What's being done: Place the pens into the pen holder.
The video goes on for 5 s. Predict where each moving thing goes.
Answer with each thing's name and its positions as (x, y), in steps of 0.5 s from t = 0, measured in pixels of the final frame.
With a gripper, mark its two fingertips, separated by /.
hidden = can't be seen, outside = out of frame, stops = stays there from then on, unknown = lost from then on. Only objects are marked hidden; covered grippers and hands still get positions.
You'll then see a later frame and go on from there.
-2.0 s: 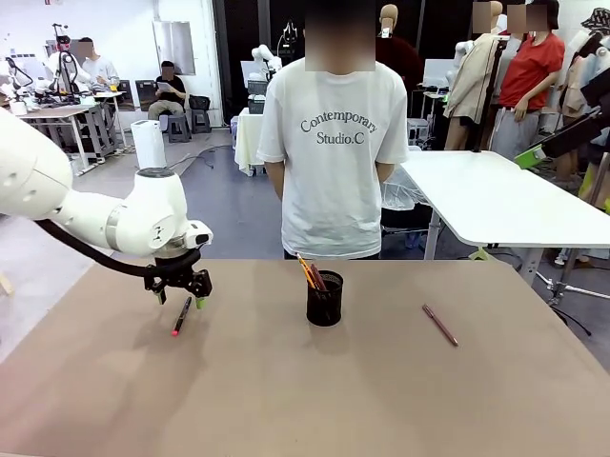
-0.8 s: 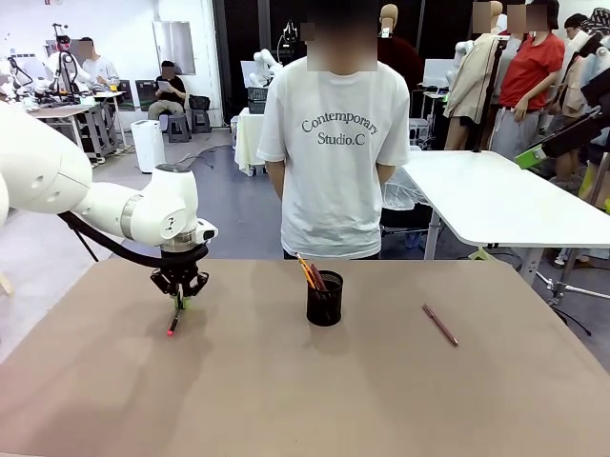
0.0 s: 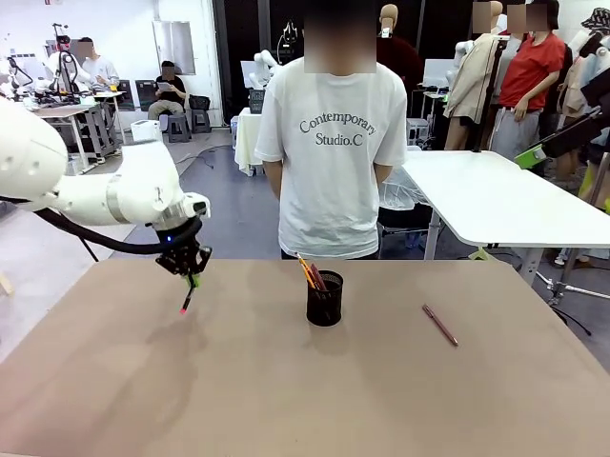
black pen with red tip: (190, 294) (225, 242) (242, 229) (253, 217) (266, 219) (296, 234) (326, 249) (324, 260) (322, 276) (317, 291) (317, 291)
robot's left gripper: (198, 283)/(194, 284) (235, 225)/(233, 227) (254, 193)/(254, 194) (254, 199)/(254, 199) (275, 191)/(275, 191) (311, 199)/(310, 199) (327, 232)/(327, 230) (325, 241)/(325, 239) (326, 246)/(325, 240) (322, 242)/(319, 228) (319, 241)/(315, 224)

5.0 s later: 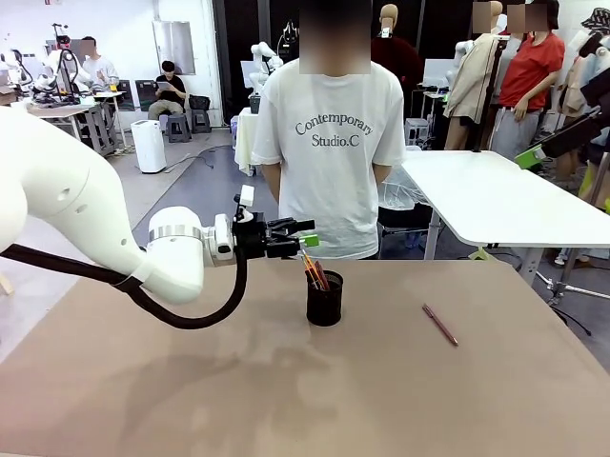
robot's left gripper: (319, 241)/(315, 224) (301, 235)/(301, 216) (234, 221)/(246, 202) (215, 209)/(228, 192) (199, 213)/(214, 198) (186, 189)/(194, 176) (176, 190)/(177, 174) stops
robot's right gripper: (533, 154)/(518, 163) (533, 154)/(518, 163) (533, 154)/(518, 163) (533, 154)/(518, 163) (533, 154)/(518, 163) (533, 154)/(518, 163) (533, 154)/(518, 163) (533, 154)/(518, 163) (487, 187)/(460, 196) (473, 222)/(439, 232) (482, 278)/(447, 288)

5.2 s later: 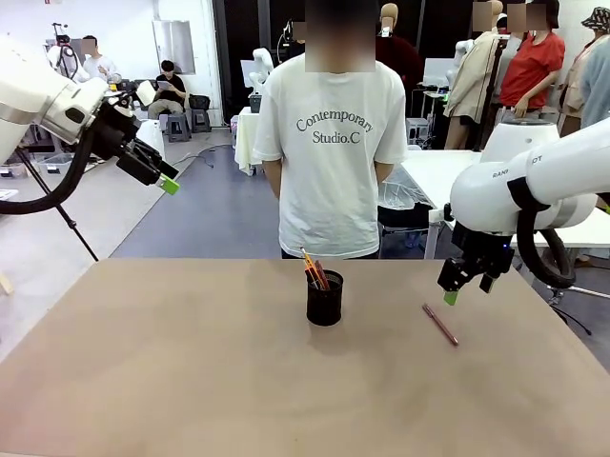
metallic pink pen: (440, 325) (440, 325) (440, 325) (440, 325) (440, 325) (440, 325) (441, 325) (444, 324) (427, 288) (398, 238) (390, 216)
robot's right gripper: (484, 291)/(449, 301) (482, 293)/(447, 303) (444, 303)/(410, 312) (445, 309)/(412, 318) (448, 311)/(415, 319) (444, 312)/(417, 317) (436, 313)/(426, 315) (432, 316)/(428, 317) (418, 281)/(415, 281) (379, 216)/(377, 215) (379, 176)/(379, 175)

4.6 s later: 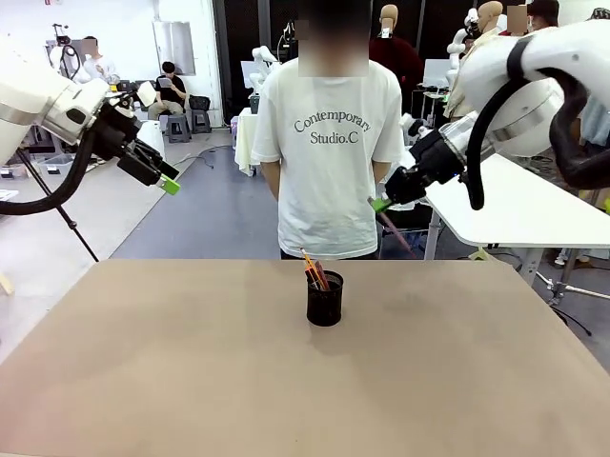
metallic pink pen: (392, 228) (390, 213) (383, 204) (354, 220) (336, 230) (329, 251) (330, 268) (332, 273) (325, 283) (318, 293) (318, 293)
robot's right gripper: (374, 205)/(373, 203) (380, 176)/(381, 175) (377, 179)/(377, 178) (345, 203)/(347, 203) (329, 213)/(330, 215) (318, 236)/(319, 238) (325, 257)/(325, 259) (325, 257)/(326, 259) (326, 260)/(329, 267) (331, 254)/(339, 269) (335, 248)/(345, 266)

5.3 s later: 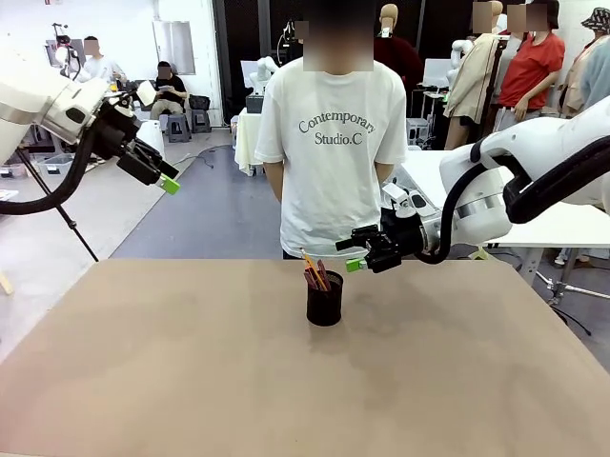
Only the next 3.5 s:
robot's right gripper: (335, 248)/(345, 266) (351, 242)/(364, 259) (392, 227)/(404, 242) (423, 190)/(429, 204) (442, 163)/(447, 174) (448, 158)/(452, 169) stops

